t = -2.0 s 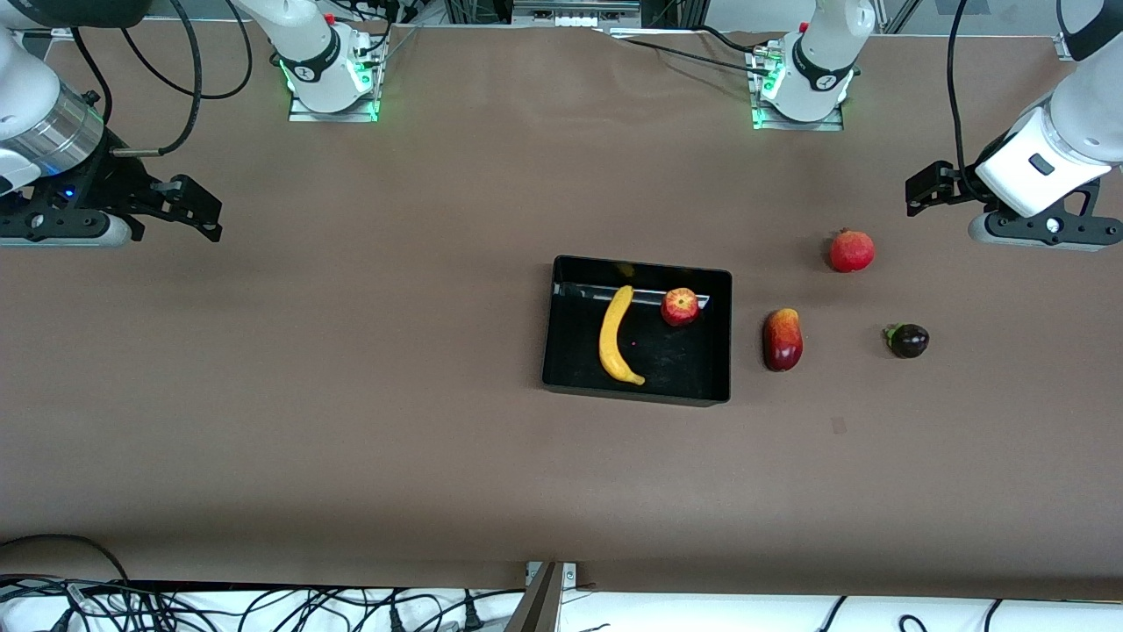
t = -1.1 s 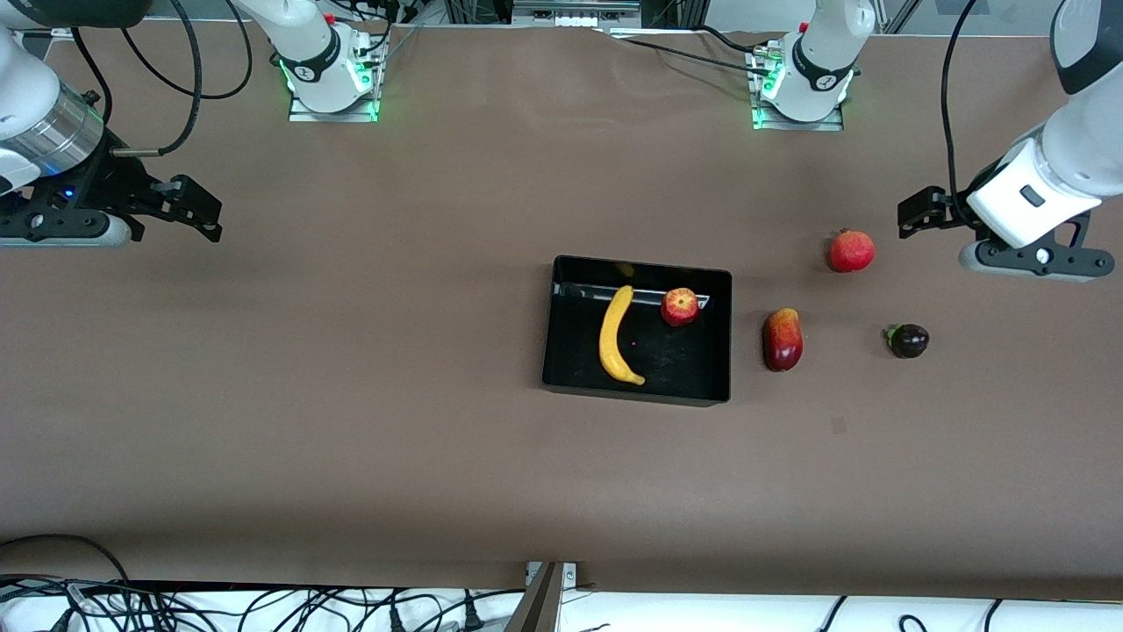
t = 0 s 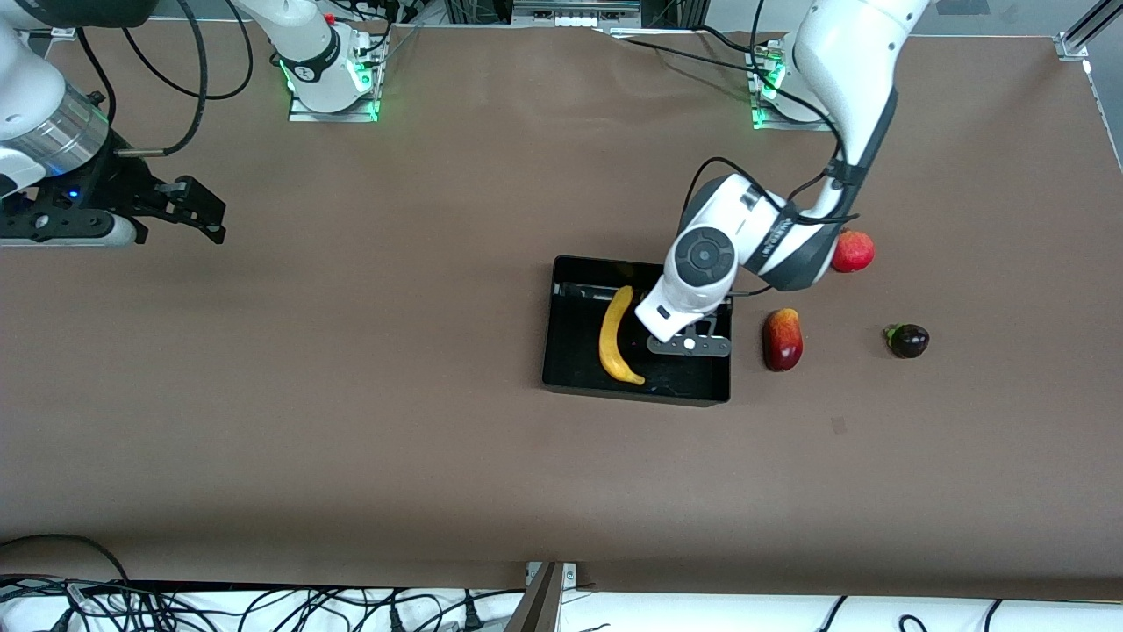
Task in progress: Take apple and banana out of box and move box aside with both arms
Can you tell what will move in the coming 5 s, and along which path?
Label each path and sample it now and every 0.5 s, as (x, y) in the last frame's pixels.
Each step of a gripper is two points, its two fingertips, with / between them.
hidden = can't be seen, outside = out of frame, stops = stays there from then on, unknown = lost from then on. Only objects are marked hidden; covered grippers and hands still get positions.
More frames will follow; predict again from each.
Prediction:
yellow banana: (616, 337) (616, 337) (616, 337) (616, 337) (616, 337) (616, 337) (616, 337) (616, 337) (616, 337) (639, 345) (704, 359)
robot's left gripper: (659, 312)/(707, 313) (653, 314)/(698, 318) (662, 326)/(695, 329) (760, 338)/(797, 342) (830, 339)/(863, 345) (822, 340)/(869, 350) (706, 342)/(759, 350) (596, 334)/(643, 332) (590, 326)/(630, 325) (608, 343)/(624, 342) (658, 352)/(677, 349)
robot's right gripper: (148, 237)/(218, 237) (159, 236)/(229, 235) (159, 236)/(230, 234) (172, 217)/(241, 215) stops

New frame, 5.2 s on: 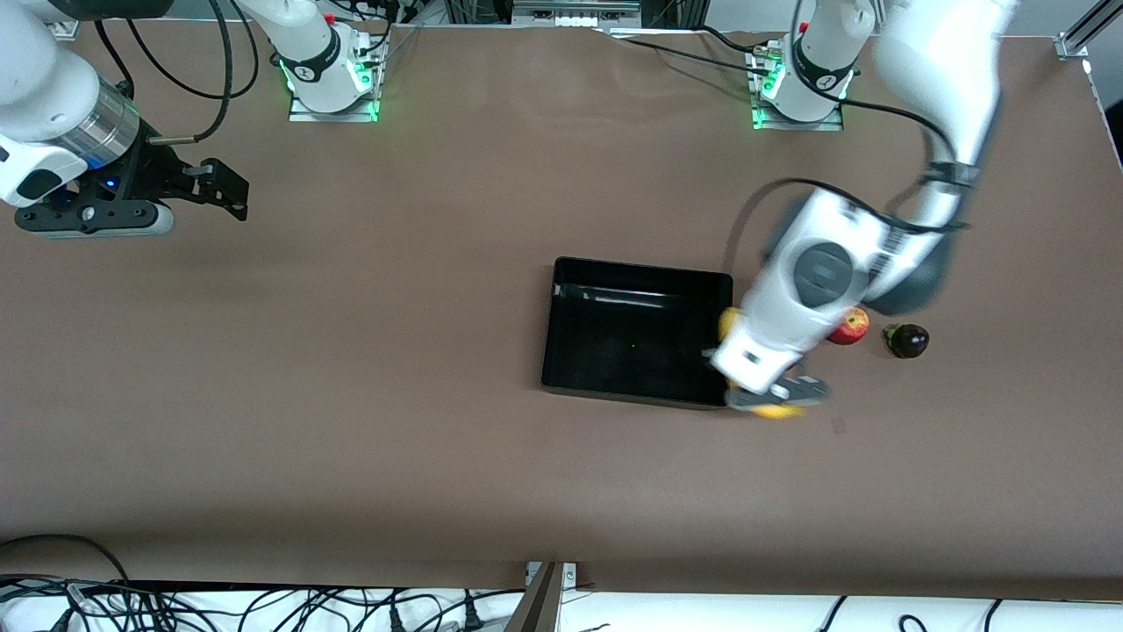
yellow banana: (749, 367) (844, 384) (824, 393) stops
black rectangular box: (637, 334) (637, 334) (637, 334) (637, 334) (637, 334) (637, 334) (637, 334) (616, 339) (523, 345) (363, 344) (343, 339)
robot's left gripper: (723, 368)/(742, 366) (823, 375)/(841, 378) (808, 384)/(834, 390) (828, 388)/(881, 400) (888, 293)/(954, 304) (924, 238)/(998, 244) (960, 232)/(1027, 231) (951, 229)/(1018, 230) (958, 221)/(1028, 222) stops
robot's right gripper: (170, 216)/(240, 214) (173, 220)/(243, 217) (202, 241)/(271, 236) (261, 250)/(325, 240) (413, 288)/(467, 290) (526, 303)/(573, 312) (544, 310)/(579, 316) (546, 319)/(548, 320) (431, 348)/(433, 348) (272, 338)/(275, 338) (263, 339)/(264, 339)

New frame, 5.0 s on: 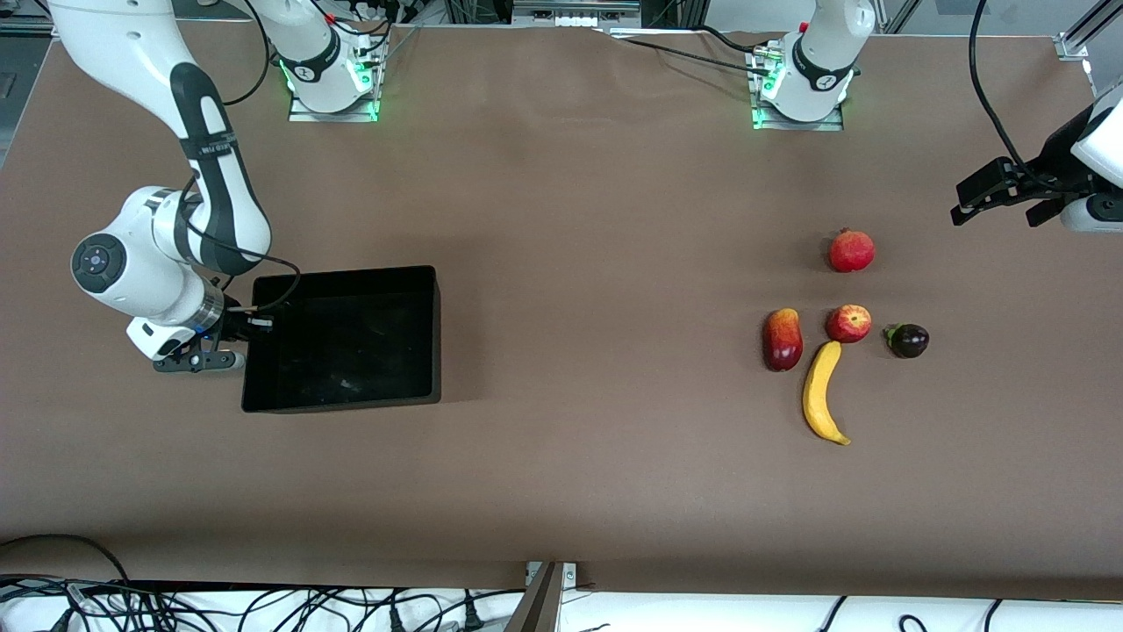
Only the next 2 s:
robot's right gripper: (262, 339)/(264, 339) (258, 339)/(287, 337) (168, 264)/(227, 254) (128, 210)/(193, 197) (137, 213)/(202, 199)

